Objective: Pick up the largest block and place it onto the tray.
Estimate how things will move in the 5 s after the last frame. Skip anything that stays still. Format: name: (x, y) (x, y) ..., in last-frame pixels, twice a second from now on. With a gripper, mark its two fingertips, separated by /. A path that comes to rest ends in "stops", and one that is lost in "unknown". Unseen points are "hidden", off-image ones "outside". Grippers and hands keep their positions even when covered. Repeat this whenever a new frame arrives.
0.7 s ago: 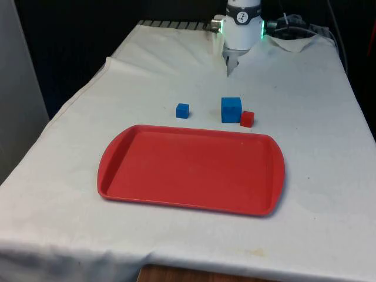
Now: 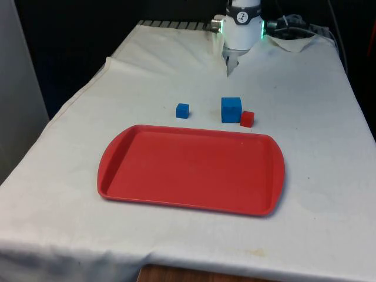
black two-finger gripper: outside outside (199, 35)/(240, 40) (202, 51)/(243, 56) (205, 66)/(243, 71) (208, 79)/(246, 83) (212, 89)/(249, 93) (214, 97)/(248, 102) (216, 104)/(244, 108) (218, 108)/(240, 111) (219, 102)/(241, 106)

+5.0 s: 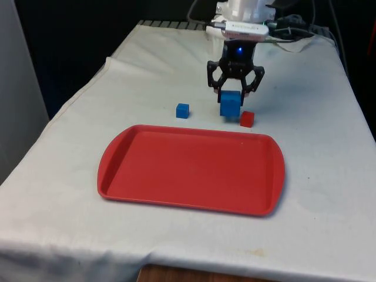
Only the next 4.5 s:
large blue block: (230, 103) (225, 102) (219, 100) (214, 99) (201, 116) (193, 138) (196, 150) (198, 155) stops
black two-finger gripper: (219, 102)/(241, 106) (213, 100)/(237, 105) (207, 99)/(232, 103) (201, 97)/(227, 102) (188, 114)/(214, 121) (179, 136)/(206, 142) (181, 146)/(210, 152) (179, 145)/(218, 151) (177, 133)/(219, 140) (176, 124)/(221, 131)

